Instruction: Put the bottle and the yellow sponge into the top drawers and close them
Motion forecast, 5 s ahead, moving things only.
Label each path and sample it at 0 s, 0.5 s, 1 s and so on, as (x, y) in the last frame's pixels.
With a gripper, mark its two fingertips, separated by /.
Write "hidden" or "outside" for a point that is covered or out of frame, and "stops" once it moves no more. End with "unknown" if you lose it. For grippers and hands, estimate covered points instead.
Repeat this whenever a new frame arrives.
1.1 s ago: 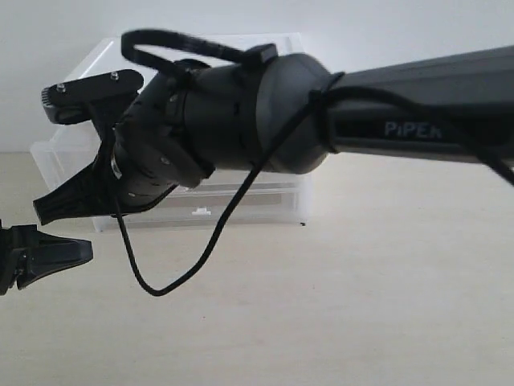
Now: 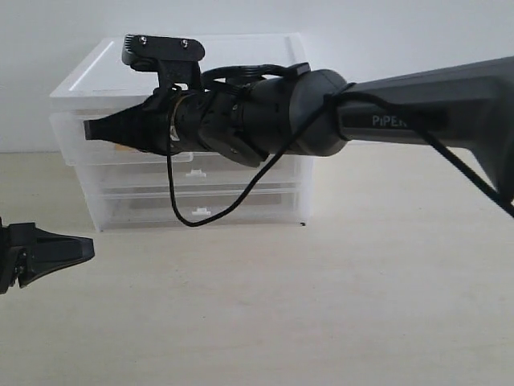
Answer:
robot's left gripper: (92, 250)/(93, 249) (92, 250)/(94, 249) (94, 246)/(96, 246) (92, 232)/(93, 232) (77, 244)/(78, 244) (75, 278)/(76, 278) (71, 272)/(71, 273) outside outside outside outside
robot's right gripper: (136, 127)/(136, 127) (135, 105)/(135, 105) (157, 83)/(157, 83) (170, 104)/(170, 104) (315, 105)/(315, 105) (465, 153)/(465, 153) (468, 153)/(468, 153) stops

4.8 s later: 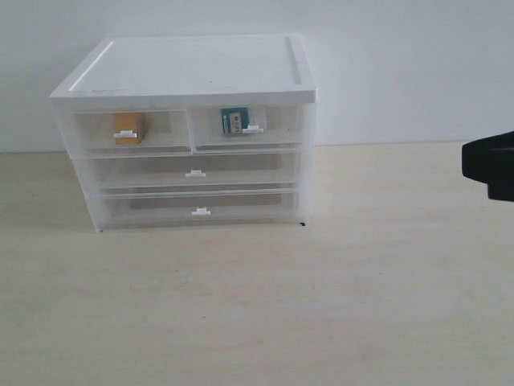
robot's right gripper: (468, 154)/(469, 154) (469, 155)/(469, 155) (470, 152)/(471, 152) (444, 129)/(444, 128) outside outside outside outside outside outside outside

